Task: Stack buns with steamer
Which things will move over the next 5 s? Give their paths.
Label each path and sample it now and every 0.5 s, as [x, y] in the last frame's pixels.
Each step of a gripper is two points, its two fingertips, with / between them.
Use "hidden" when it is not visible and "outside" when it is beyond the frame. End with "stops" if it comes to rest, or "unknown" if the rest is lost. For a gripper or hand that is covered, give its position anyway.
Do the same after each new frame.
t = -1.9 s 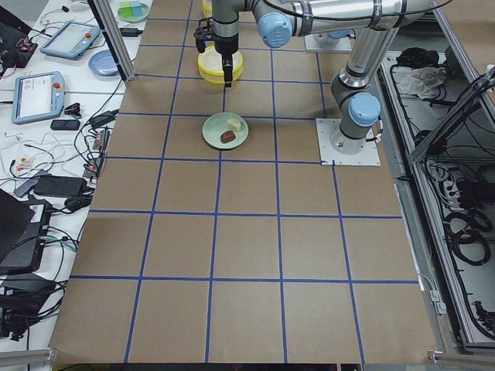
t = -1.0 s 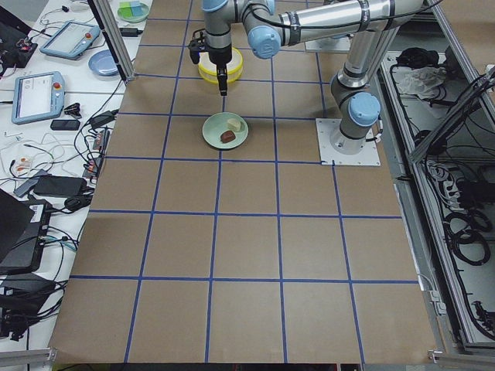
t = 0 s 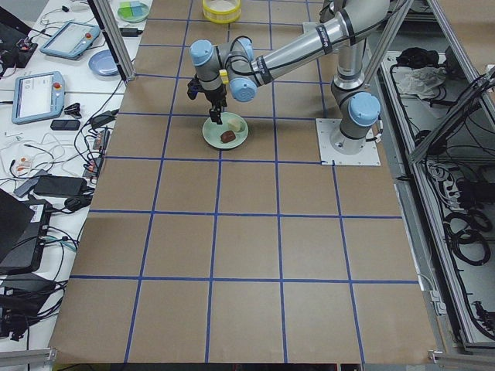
pale yellow bun: [234, 124] [234, 124] [234, 124] [234, 124] [234, 124] [234, 124] [226, 109] [218, 94] [216, 77] [213, 59] [213, 58]
left gripper: [219, 124]/[214, 121] [221, 127]/[216, 122] [224, 129]/[218, 124] [227, 129]/[221, 124] [230, 127]/[225, 123] [233, 124]/[229, 121] [224, 109]/[221, 106] [216, 93]/[213, 90] [215, 76]/[212, 73] [214, 59]/[211, 56] [214, 58]/[211, 54]

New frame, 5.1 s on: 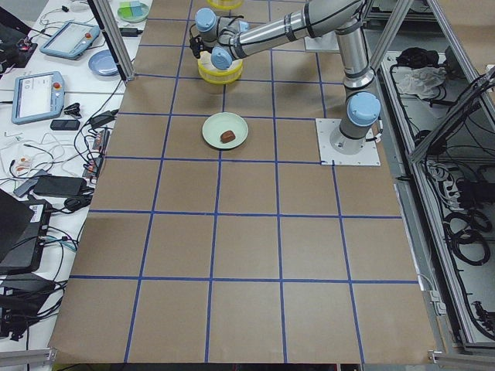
brown bun: [227, 137] [227, 137] [227, 137] [227, 137] [227, 137] [227, 137] [222, 130] [216, 123] [210, 116] [210, 94] [210, 70]
yellow steamer tier: [224, 0] [221, 14] [217, 27] [217, 37] [219, 44] [220, 51] stops
left gripper: [214, 59]/[211, 54] [211, 85]/[209, 81] [208, 111]/[207, 108] [211, 128]/[211, 124] [219, 136]/[221, 130] [227, 143]/[230, 136] [220, 136]/[224, 129] [213, 128]/[218, 122] [207, 121]/[212, 115] [207, 98]/[212, 92] [207, 75]/[212, 69]
right gripper: outside outside [223, 26]/[224, 22] [224, 28]/[224, 24] [225, 34]/[226, 30] [227, 40]/[227, 36] [226, 40]/[227, 35] [226, 41]/[226, 35] [225, 41]/[226, 35] outside outside

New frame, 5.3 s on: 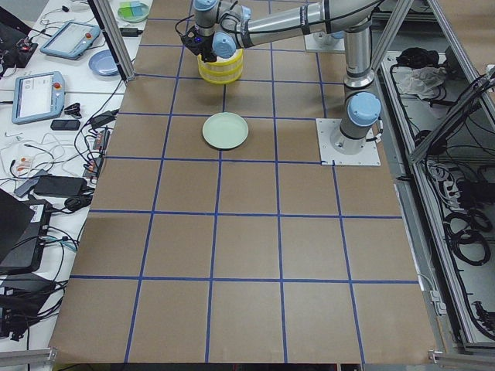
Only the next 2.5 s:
brown bun: [210, 57] [213, 52] stops
left gripper: [207, 62]/[212, 56] [211, 56]/[216, 50] [211, 57]/[215, 50] [204, 70]/[208, 64] [205, 77]/[207, 73] [217, 78]/[217, 74]

